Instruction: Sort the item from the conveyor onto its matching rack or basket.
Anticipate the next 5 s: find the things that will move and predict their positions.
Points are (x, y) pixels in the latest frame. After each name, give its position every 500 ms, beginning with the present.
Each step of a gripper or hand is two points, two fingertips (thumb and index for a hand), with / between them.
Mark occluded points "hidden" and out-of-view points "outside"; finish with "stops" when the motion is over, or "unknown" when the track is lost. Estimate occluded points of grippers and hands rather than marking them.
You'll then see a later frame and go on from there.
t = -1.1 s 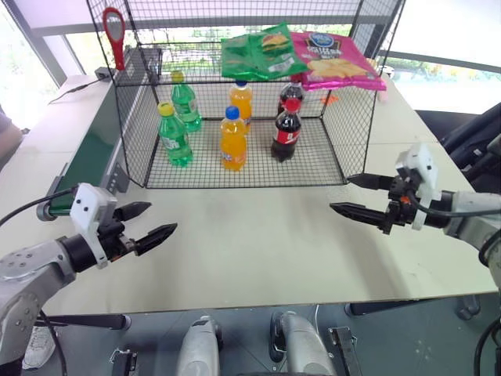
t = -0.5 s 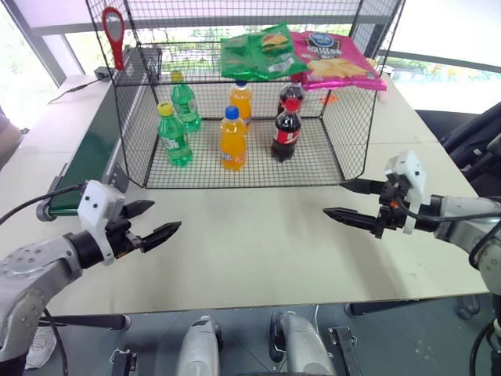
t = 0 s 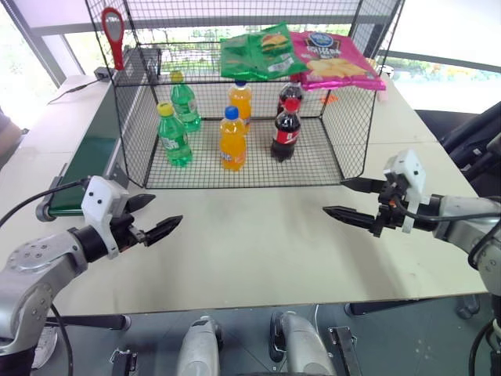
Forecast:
red chip bag: hidden hidden (80, 47) (128, 58) (119, 74) (107, 91) (95, 114) (85, 141) (84, 137) (93, 87) (102, 38)
left gripper: (156, 196)/(183, 216) (157, 198)/(184, 219) (156, 198)/(182, 218) (139, 190)/(168, 214) (76, 173)/(100, 193) (52, 181)/(22, 158) (74, 186)/(48, 149) (70, 178)/(50, 150) (64, 149)/(55, 132) (76, 100)/(70, 83) (88, 52)/(85, 34)
right gripper: (340, 183)/(323, 208) (338, 181)/(320, 207) (335, 179)/(317, 205) (326, 178)/(310, 206) (303, 178)/(291, 210) (278, 186)/(265, 221) (287, 185)/(272, 219) (290, 182)/(274, 216) (304, 168)/(286, 202) (336, 143)/(314, 175) (368, 117)/(343, 148)
human hand: outside outside (79, 31)/(91, 23) (136, 34)/(149, 28) outside outside outside outside outside outside outside

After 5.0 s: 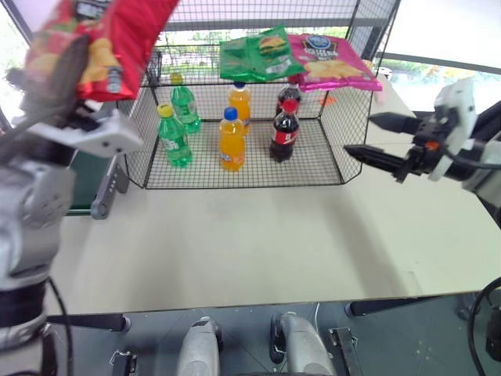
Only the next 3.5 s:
red chip bag: (102, 38) (166, 39) (181, 63) (165, 69) (159, 63) (157, 47) (185, 49) (182, 54)
left gripper: (88, 52)/(85, 34) (162, 63)/(163, 52) (165, 78)/(168, 69) (150, 85)/(151, 76) (147, 77)/(146, 67) (150, 58)/(146, 47) (188, 52)/(182, 28) (182, 69)/(177, 38)
right gripper: (368, 117)/(343, 148) (379, 125)/(351, 155) (384, 129)/(355, 158) (374, 131)/(346, 161) (369, 129)/(341, 159) (366, 126)/(337, 156) (365, 128)/(337, 159) (368, 130)/(340, 160)

